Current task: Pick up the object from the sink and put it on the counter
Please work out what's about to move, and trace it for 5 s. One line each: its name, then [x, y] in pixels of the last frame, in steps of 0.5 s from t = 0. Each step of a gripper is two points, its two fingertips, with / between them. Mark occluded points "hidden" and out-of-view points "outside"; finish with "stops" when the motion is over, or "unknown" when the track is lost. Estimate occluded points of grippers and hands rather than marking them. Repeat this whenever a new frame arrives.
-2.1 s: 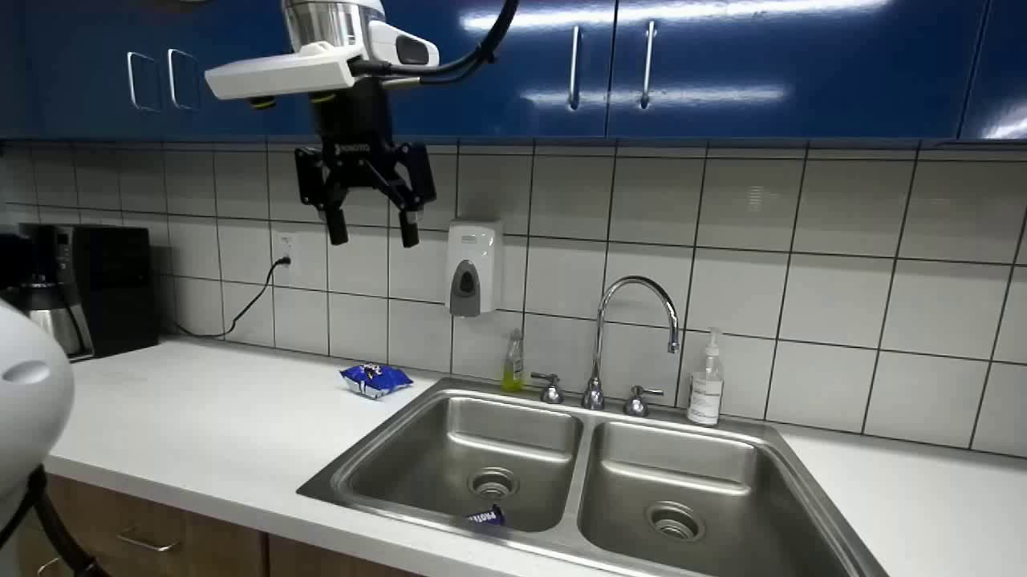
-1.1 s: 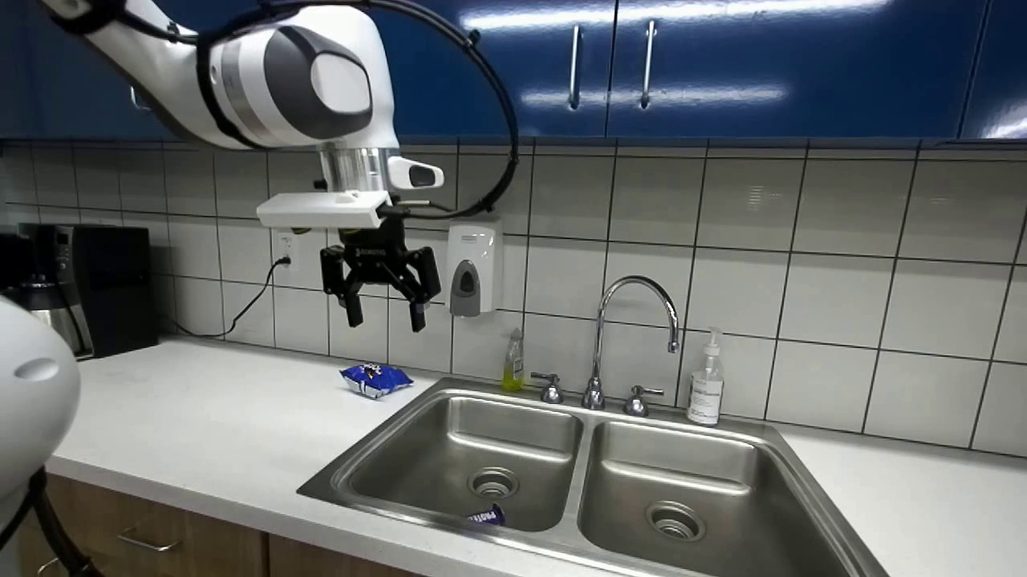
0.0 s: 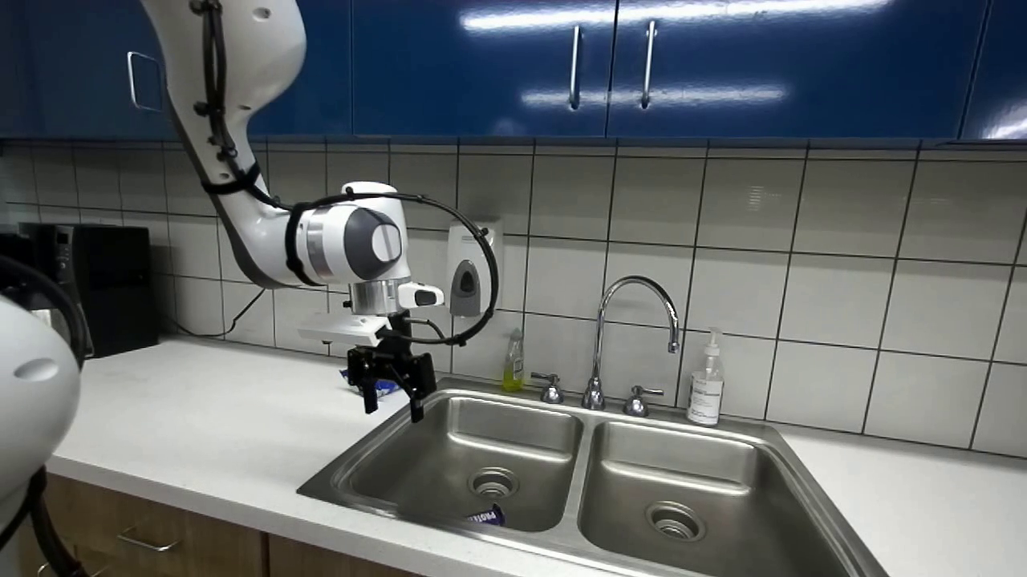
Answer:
gripper: [418, 420]/[373, 413] [436, 438]/[396, 429] [467, 461]/[429, 451] [477, 498]/[440, 488] [476, 512]/[442, 497] [483, 509]/[453, 491] [480, 513]/[454, 494] [480, 526]/[455, 505] stops

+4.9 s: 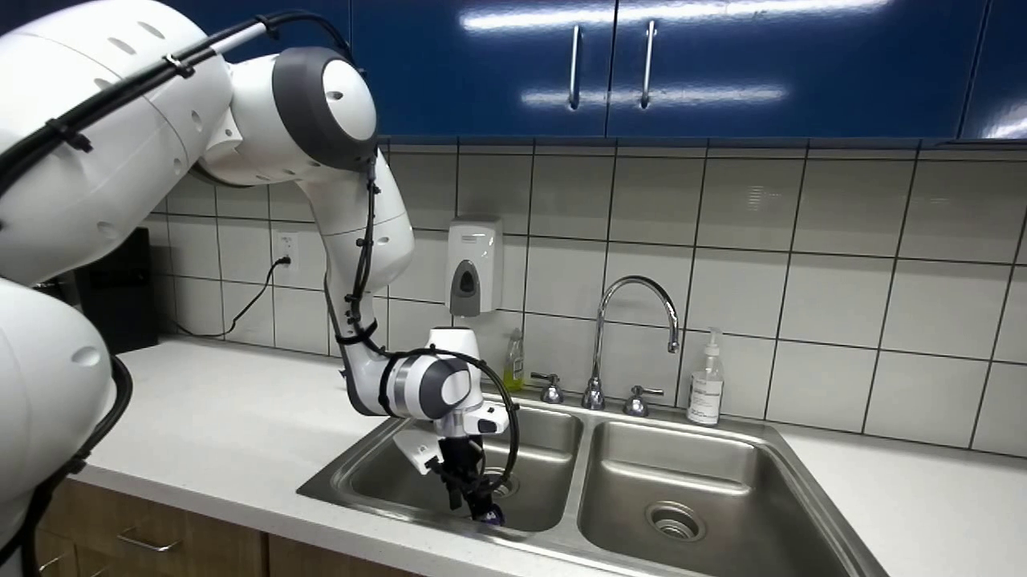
purple protein bar: [472, 524] [472, 524] [472, 524] [472, 524] [472, 524] [474, 521] [477, 497] [471, 473] [449, 453] [417, 440] [364, 436]
gripper: [481, 531]/[456, 510] [474, 532]/[449, 512] [486, 534]/[463, 514] [486, 531]/[471, 518] [484, 530]/[473, 520] [486, 528]/[476, 518] [496, 505]/[485, 496] [489, 477]/[477, 470] [470, 457]/[457, 452] [436, 444]/[421, 440] [386, 437]/[368, 435]

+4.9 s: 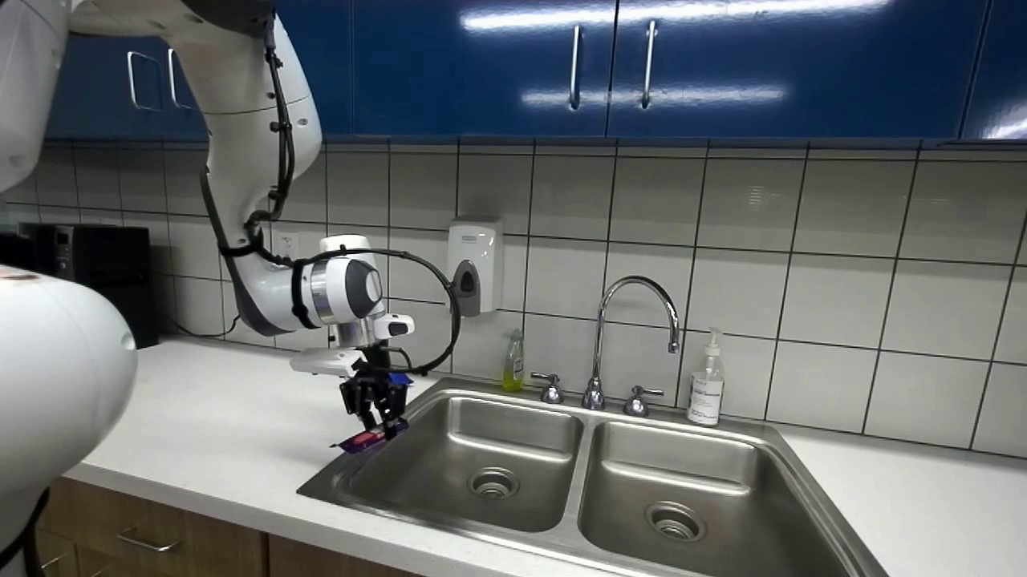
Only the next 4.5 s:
purple protein bar: [371, 436] [324, 436] [289, 439] [276, 451] stops
gripper: [393, 437]/[375, 435] [346, 436]/[325, 435] [309, 439]/[286, 438] [295, 449]/[272, 449] [308, 446]/[268, 445] [326, 442]/[281, 441] [336, 436]/[292, 434] [341, 425]/[296, 424] [355, 416]/[313, 413] [375, 417]/[334, 411]

